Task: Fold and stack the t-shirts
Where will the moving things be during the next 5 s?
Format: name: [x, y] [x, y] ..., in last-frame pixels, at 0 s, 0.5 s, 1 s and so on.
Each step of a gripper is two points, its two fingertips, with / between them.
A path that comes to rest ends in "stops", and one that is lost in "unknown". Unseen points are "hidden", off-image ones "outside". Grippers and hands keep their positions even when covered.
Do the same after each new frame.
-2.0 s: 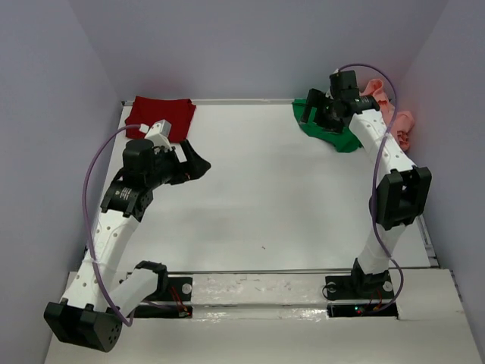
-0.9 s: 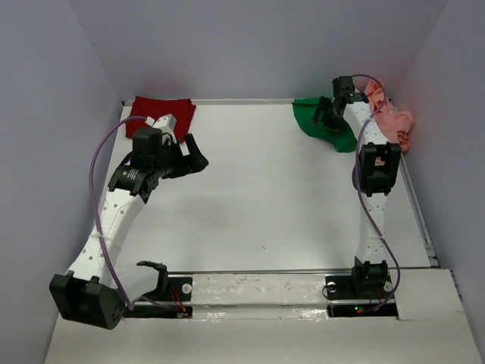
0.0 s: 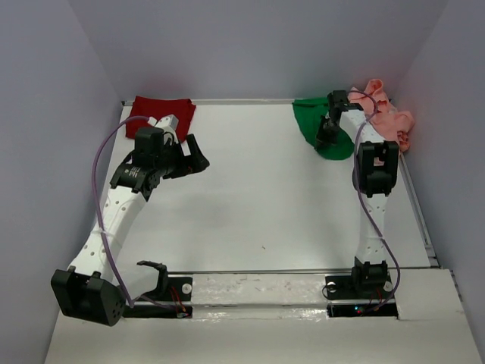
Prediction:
green t-shirt: [330, 127] [298, 163] [248, 195] [252, 199] [274, 193] [297, 187] [303, 186] [303, 186] [303, 186] [282, 190] [234, 189]
pink t-shirt: [384, 116] [378, 122] [373, 126] stops
robot's left gripper: [186, 167]/[209, 162] [178, 169]/[202, 162] [174, 172]/[198, 164] [169, 173]/[194, 165] [170, 175]/[195, 168] [175, 177]/[199, 171] [178, 175]/[202, 169] [178, 175]/[202, 170] [178, 175]/[202, 170] [179, 172]/[203, 167] [181, 167]/[205, 162]
robot's right gripper: [315, 148]/[315, 148] [253, 157]/[253, 157] [263, 136]/[263, 136] [298, 186]/[298, 186] [327, 150]/[344, 156] [317, 172]/[334, 179] [302, 209]/[316, 216] [299, 210]/[311, 216] [302, 212]/[302, 212] [268, 157]/[268, 157] [268, 160]/[268, 160]

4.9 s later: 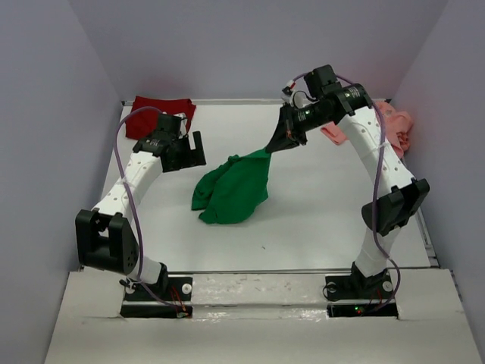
green t-shirt: [233, 189] [239, 188] [249, 173] [321, 231] [349, 288] [298, 259] [276, 243] [273, 237] [271, 234] stops
robot's left gripper: [181, 167]/[205, 163] [181, 166]/[205, 161] [184, 157]/[208, 151] [183, 159]/[206, 153] [206, 167]/[224, 162] [246, 197]/[257, 193] [207, 187]/[221, 178] [196, 201]/[214, 194] [214, 220]/[230, 219] [220, 253]/[240, 258] [233, 260]/[253, 269]
robot's right gripper: [266, 151]/[266, 151] [278, 151]/[278, 151] [264, 111]/[264, 111] [333, 136]/[333, 136] [355, 191]/[355, 191] [310, 157]/[310, 157] [285, 137]/[285, 137] [261, 123]/[261, 123] [254, 108]/[254, 108] [254, 112]/[254, 112] [258, 114]/[258, 114]

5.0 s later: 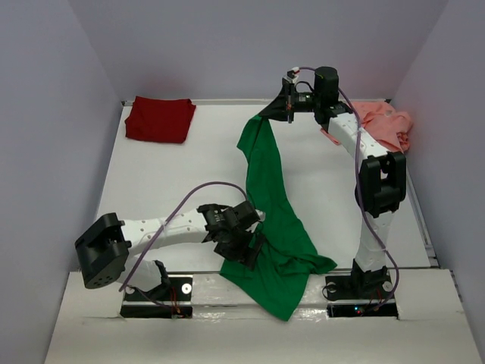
green t-shirt: [271, 234] [272, 234] [272, 234] [272, 234] [273, 234] [275, 224] [263, 206] [244, 186] [233, 170] [219, 144] [222, 139]
robot's left gripper: [233, 260]/[254, 269] [242, 261]/[260, 271] [245, 267]/[260, 275] [244, 271]/[257, 278] [249, 274]/[249, 274] [228, 231]/[228, 231] [193, 198]/[193, 198] [182, 167]/[182, 167] [167, 152]/[167, 152] [149, 115]/[149, 115] [132, 114]/[132, 114]
robot's right gripper: [259, 114]/[259, 114] [262, 116]/[262, 116] [264, 116]/[264, 116] [265, 116]/[265, 116] [265, 115]/[265, 115] [282, 109]/[282, 109] [307, 99]/[307, 99] [297, 75]/[297, 75] [317, 91]/[317, 91] [326, 94]/[326, 94] [338, 101]/[338, 101]

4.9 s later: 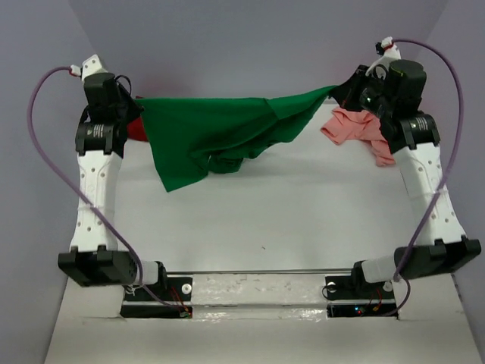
green t-shirt: [218, 132] [238, 170] [248, 193] [243, 193] [238, 191] [238, 185] [238, 183] [236, 185] [234, 187] [233, 191] [233, 193]
robot's left gripper: [133, 104]/[133, 104] [121, 159]/[121, 159] [80, 139]/[80, 139] [133, 138]/[133, 138] [160, 144]/[160, 144] [173, 126]/[173, 126] [167, 129]/[167, 129] [163, 137]/[163, 137] [160, 136]/[160, 136] [162, 148]/[162, 148] [163, 154]/[163, 154]
robot's right gripper: [333, 89]/[333, 89] [391, 129]/[391, 129] [416, 111]/[416, 111] [343, 117]/[343, 117] [318, 134]/[318, 134] [311, 119]/[311, 119] [312, 119]/[312, 119] [313, 127]/[313, 127] [315, 139]/[315, 139] [314, 147]/[314, 147] [310, 157]/[310, 157]

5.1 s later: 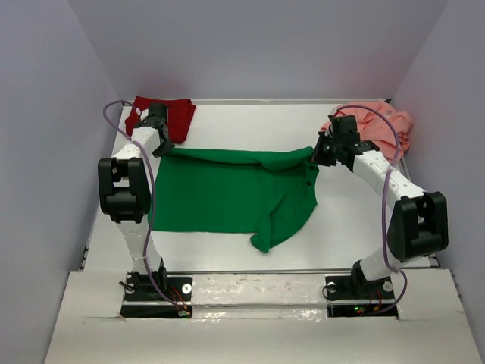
robot's left gripper: [162, 154]/[162, 154] [161, 159]/[161, 159] [162, 168]/[162, 168] [149, 174]/[167, 168] [142, 157]/[161, 149] [172, 157]/[186, 151] [212, 157]/[223, 154] [234, 157]/[234, 157] [238, 163]/[238, 163] [240, 169]/[240, 169] [238, 183]/[238, 183]
robot's right gripper: [309, 160]/[309, 160] [309, 164]/[309, 164] [307, 173]/[307, 173] [307, 179]/[307, 179] stops

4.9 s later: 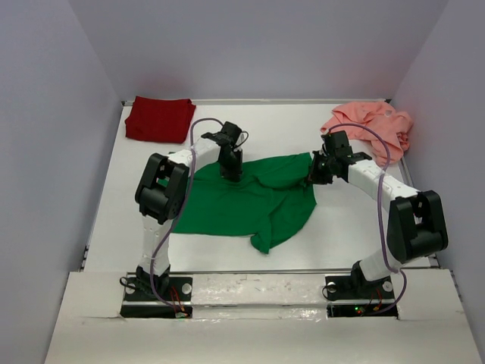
green t-shirt: [234, 199] [235, 199] [235, 199] [235, 199] [235, 199] [239, 194] [239, 187] stops
robot's left gripper: [239, 182]/[239, 182] [233, 185]/[233, 185] [239, 174]/[239, 174] [239, 174]/[239, 174] [239, 174]/[239, 174] [234, 168]/[234, 168] [231, 160]/[231, 160] stops
robot's right gripper: [306, 181]/[306, 181] [306, 182]/[306, 182] [302, 184]/[319, 188] [309, 162]/[315, 163] [299, 163]/[299, 163] [303, 156]/[303, 156] [298, 141]/[298, 141] [301, 135]/[301, 135] [292, 138]/[292, 138] [255, 151]/[255, 151] [251, 158]/[251, 158]

